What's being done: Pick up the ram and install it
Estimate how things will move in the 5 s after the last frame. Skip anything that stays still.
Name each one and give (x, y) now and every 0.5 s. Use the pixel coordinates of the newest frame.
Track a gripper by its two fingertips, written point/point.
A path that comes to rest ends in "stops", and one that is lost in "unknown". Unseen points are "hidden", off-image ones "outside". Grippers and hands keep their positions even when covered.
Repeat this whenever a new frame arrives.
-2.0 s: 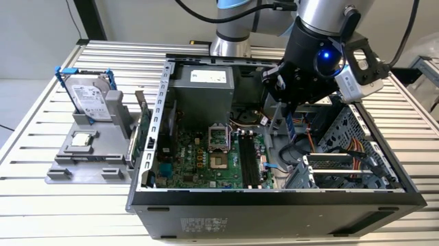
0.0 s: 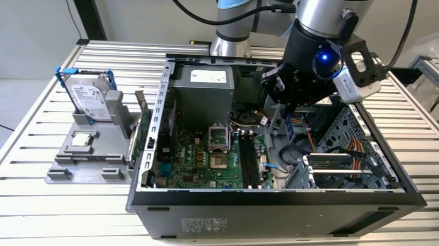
blue RAM stick: (289, 126) (289, 126) (288, 127) (288, 127) (287, 129) (287, 131) (286, 132) (286, 133) stops
gripper: (286, 114)/(286, 114) (285, 115)/(285, 115) (284, 116)/(284, 116) (284, 116)/(284, 116) (283, 117)/(283, 117) (283, 119)/(283, 119) (282, 120)/(282, 120) (282, 121)/(282, 121) stops

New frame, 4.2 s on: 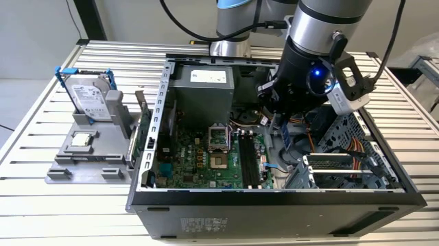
blue RAM stick: (285, 134) (284, 135) (283, 136) (283, 136) (282, 137) (281, 138) (281, 139) (280, 140) stops
gripper: (281, 122)/(281, 122) (280, 124)/(280, 124) (280, 124)/(280, 124) (279, 124)/(279, 124) (278, 125)/(278, 125) (278, 125)/(278, 125) (277, 126)/(277, 126) (277, 127)/(277, 127) stops

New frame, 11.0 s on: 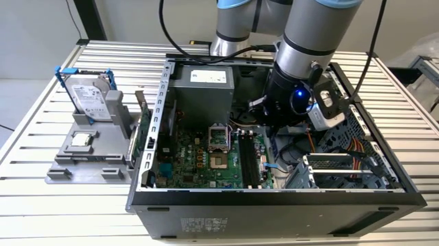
blue RAM stick: (274, 146) (272, 146) (270, 146) (268, 146) (268, 148) (268, 149) (268, 151) (268, 152) (268, 153) (267, 155) (266, 156)
gripper: (270, 134)/(270, 134) (269, 134)/(269, 134) (267, 135)/(267, 135) (266, 136)/(266, 136) (266, 137)/(266, 137) (266, 139)/(266, 139) (266, 141)/(266, 141) (266, 141)/(266, 141) (266, 143)/(266, 143) (265, 144)/(265, 144) (264, 145)/(264, 145)

